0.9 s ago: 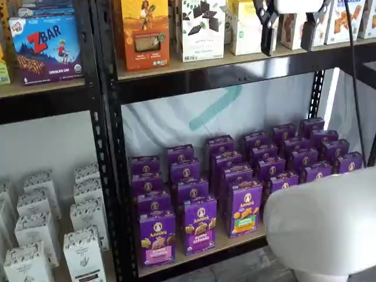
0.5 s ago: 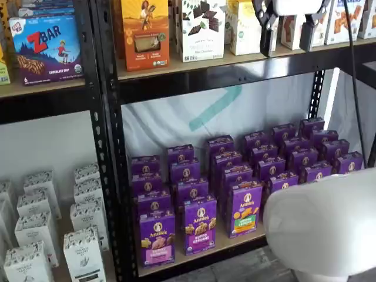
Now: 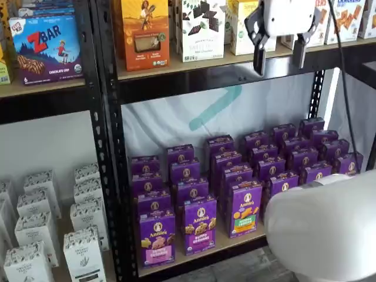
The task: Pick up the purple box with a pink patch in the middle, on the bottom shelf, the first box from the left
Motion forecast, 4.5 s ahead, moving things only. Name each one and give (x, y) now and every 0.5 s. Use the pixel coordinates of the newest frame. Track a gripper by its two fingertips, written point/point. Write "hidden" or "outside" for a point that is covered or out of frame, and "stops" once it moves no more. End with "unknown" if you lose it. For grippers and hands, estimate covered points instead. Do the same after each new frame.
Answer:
robot gripper: (260, 74)/(300, 68) (247, 107)/(283, 102) (235, 137)/(269, 132) (222, 167)/(254, 163) (210, 189)/(240, 185) (200, 204)/(231, 200) (194, 215)/(224, 210) (192, 222)/(220, 217) (188, 226)/(216, 220) (184, 225)/(212, 220)

